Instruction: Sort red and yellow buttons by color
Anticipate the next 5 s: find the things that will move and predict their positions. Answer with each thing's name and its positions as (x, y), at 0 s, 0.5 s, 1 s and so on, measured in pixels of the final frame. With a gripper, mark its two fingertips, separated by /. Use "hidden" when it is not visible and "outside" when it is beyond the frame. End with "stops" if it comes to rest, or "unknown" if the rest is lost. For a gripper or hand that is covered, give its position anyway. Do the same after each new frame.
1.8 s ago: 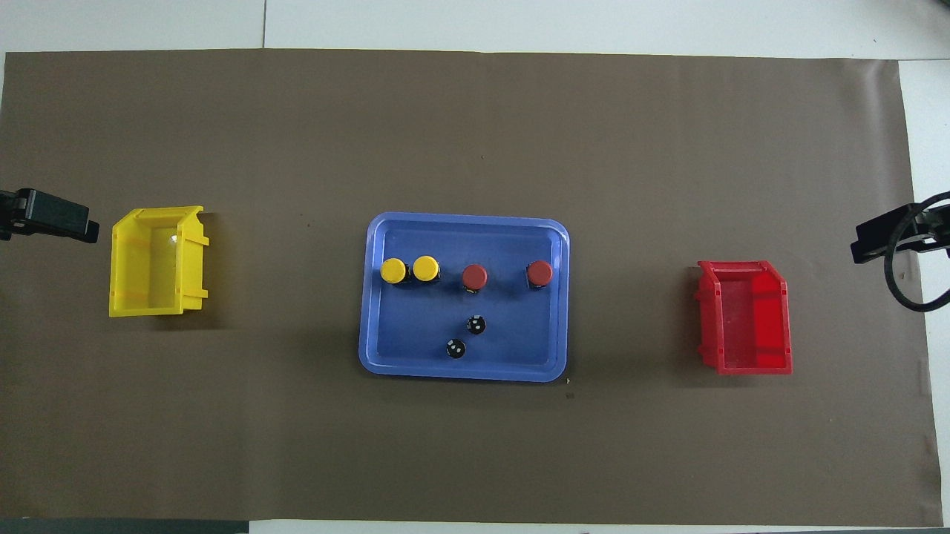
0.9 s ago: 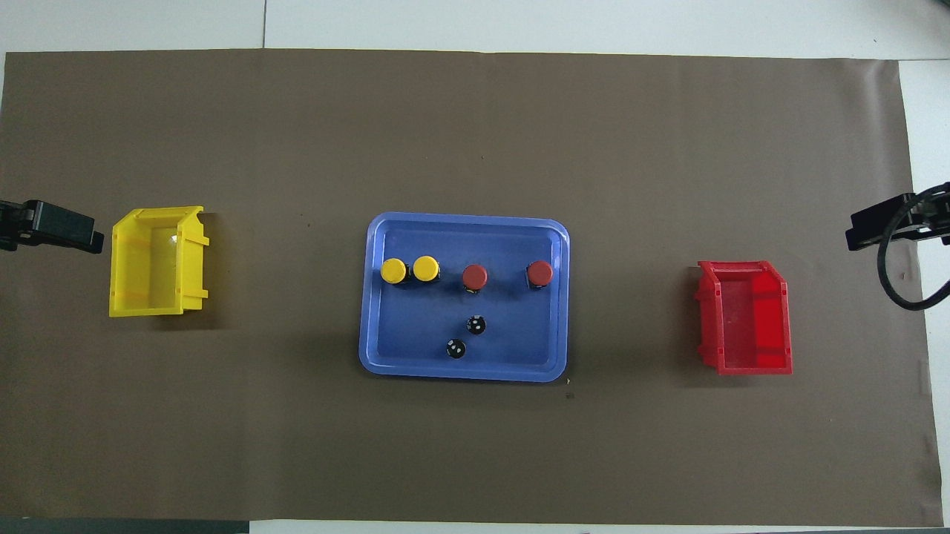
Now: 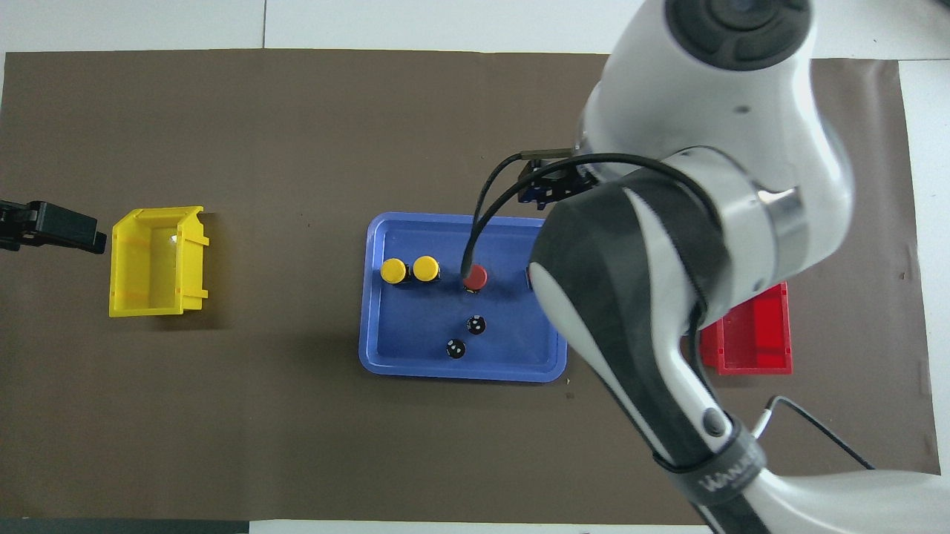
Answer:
red button: (539, 274) (539, 274) hidden hidden hidden hidden hidden hidden hidden (748, 347) (748, 347)
robot's left gripper: (96, 242)/(15, 241) (96, 243)/(15, 241) (98, 243)/(16, 242) (106, 246)/(26, 245) (115, 247)/(37, 247) (199, 231)/(126, 236) (369, 251)/(310, 263) (401, 261)/(354, 271) (402, 265)/(358, 275) stops
robot's right gripper: (606, 202)/(532, 203) (571, 255)/(513, 256) (570, 267)/(521, 269) (561, 266)/(518, 269) (555, 267)/(522, 269) (560, 258)/(535, 260) (720, 264)/(691, 268) (790, 314)/(764, 318) (771, 329)/(747, 332) (758, 334)/(735, 337) (761, 334)/(732, 338)

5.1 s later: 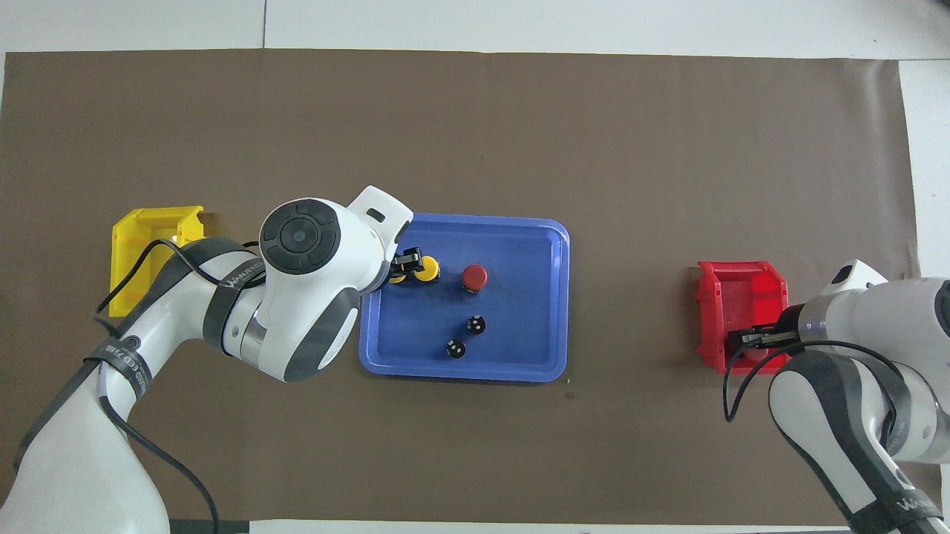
yellow button: (393, 271) (393, 271) (393, 271) (393, 271) (298, 258) (187, 253) (102, 269) (117, 281) (134, 287) (150, 292) (153, 292)
robot's left gripper: (406, 266)/(362, 276) (406, 266)/(364, 275) (404, 265)/(369, 273) (399, 267)/(375, 272) (371, 259)/(345, 265) (176, 244)/(146, 248) (85, 265)/(55, 269) (124, 272)/(97, 280) (148, 286)/(123, 293) (153, 285)/(128, 291) (162, 277)/(105, 290)
robot's right gripper: (762, 334)/(732, 337) (790, 298)/(755, 304) (721, 249)/(660, 254) (700, 242)/(634, 244) (695, 232)/(628, 232) (602, 219)/(535, 215) (500, 247)/(443, 242) (501, 252)/(452, 246) (502, 264)/(456, 257) (500, 269)/(455, 263) (494, 273)/(459, 269)

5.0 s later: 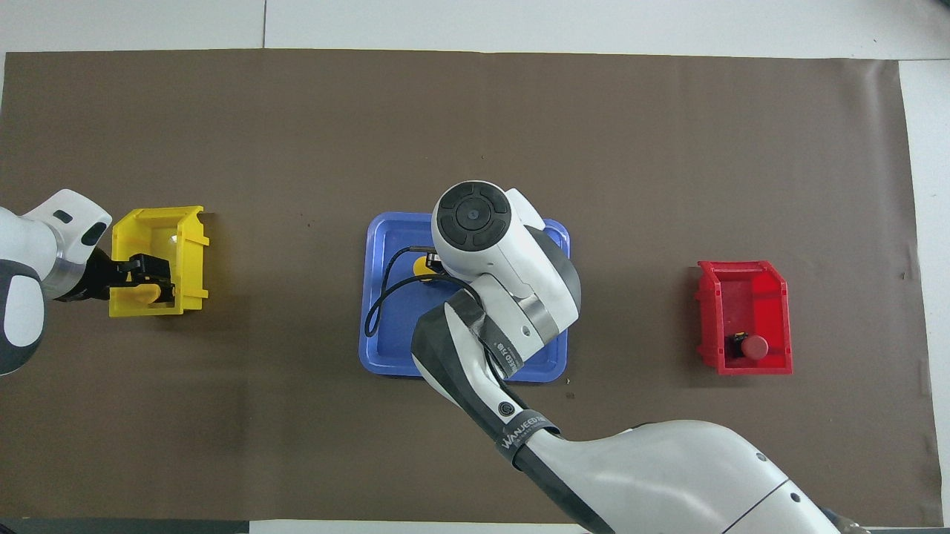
yellow button: (426, 270) (426, 270) (426, 270) (426, 270) (426, 270) hidden hidden hidden hidden (422, 264) (282, 240)
robot's left gripper: (162, 278)/(106, 291) (123, 263)/(56, 268) (62, 252)/outside (119, 237)/(42, 246) (384, 246)/(324, 263) (442, 259)/(387, 276) (448, 251)/(398, 269) (446, 261)/(404, 274) (438, 262)/(408, 272) (424, 258)/(401, 268) (293, 231)/(264, 239)
robot's right gripper: (495, 273)/(459, 269) (484, 274)/(460, 273) (577, 237)/(550, 238) (782, 263)/(757, 268) (762, 290)/(739, 296) (758, 300)/(735, 306) (755, 307)/(732, 312) (761, 305)/(728, 313) (782, 289)/(747, 298) (868, 259)/(817, 268) outside/(885, 241)

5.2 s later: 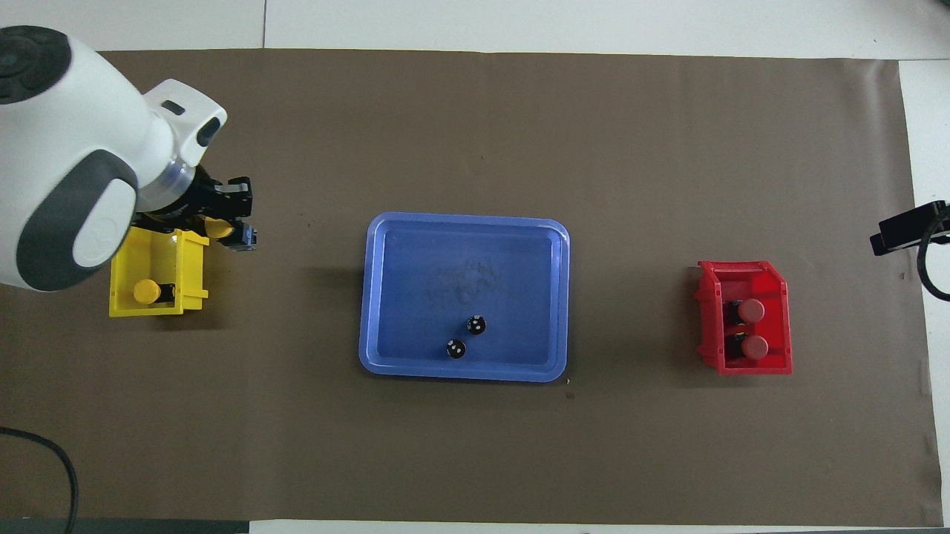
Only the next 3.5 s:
yellow button: (229, 231) (113, 227) (136, 234) (143, 237) (149, 239) stops
robot's left gripper: (210, 217)/(179, 224) (95, 216)/(64, 219) (135, 224)/(107, 226) (152, 235)/(125, 237) (156, 238)/(127, 240) (145, 236)/(84, 240) (121, 214)/(51, 215) (86, 240)/(9, 242)

